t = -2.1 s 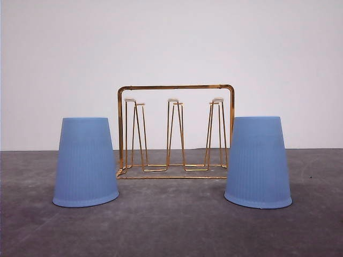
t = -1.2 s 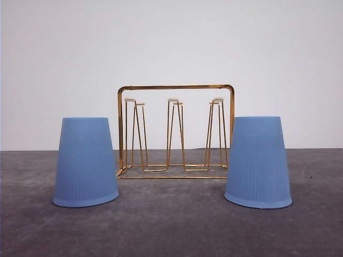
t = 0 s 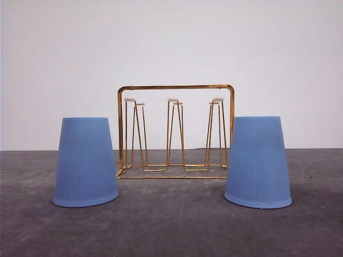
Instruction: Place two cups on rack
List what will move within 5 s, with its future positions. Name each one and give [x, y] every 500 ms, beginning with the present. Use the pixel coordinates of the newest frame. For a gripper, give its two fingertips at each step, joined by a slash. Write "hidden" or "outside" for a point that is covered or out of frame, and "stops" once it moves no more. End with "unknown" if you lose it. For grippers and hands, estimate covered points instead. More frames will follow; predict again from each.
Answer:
blue ribbed cup: [86, 163] [86, 163] [86, 163] [86, 163] [86, 158] [94, 76] [110, 56] [126, 106] [127, 127] stops
robot's left gripper: outside [25, 60]/[47, 42] [76, 117]/[104, 106] [91, 158]/[120, 152] [95, 153]/[113, 148] [98, 77]/[116, 70] [111, 49]/[129, 43] [129, 110]/[147, 107] [123, 121]/[143, 117] [90, 93]/[107, 84] outside/[9, 97]
robot's right gripper: outside outside outside outside outside outside outside outside outside [338, 31]/outside [292, 62]/[313, 74]

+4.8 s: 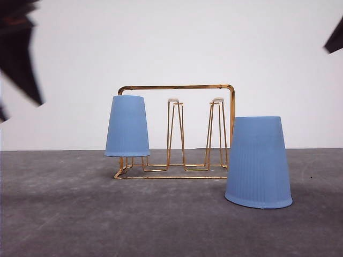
blue ribbed cup: [258, 164] [258, 164] [258, 150] [254, 82] [244, 64] [222, 107] [219, 125] stops
robot's left gripper: [25, 117]/[48, 105] outside outside outside outside outside outside outside outside outside outside
robot's right gripper: [324, 45]/outside [255, 91]/[280, 103] [233, 154]/[251, 158] [238, 102]/[258, 110] [214, 39]/[232, 46] [201, 97]/[217, 101] [196, 122]/[221, 126] [233, 78]/[259, 85] [265, 78]/[292, 90] [308, 101]/[323, 108] [314, 100]/[315, 101]

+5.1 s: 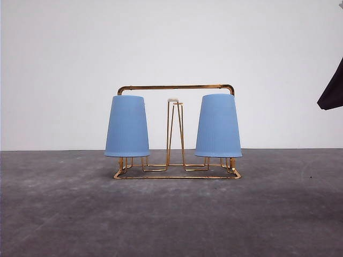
robot's right gripper: [314, 100]/[315, 101] [314, 100]/[315, 101] [314, 100]/[315, 101] [314, 100]/[315, 101] [328, 93]/[329, 94] outside outside stops

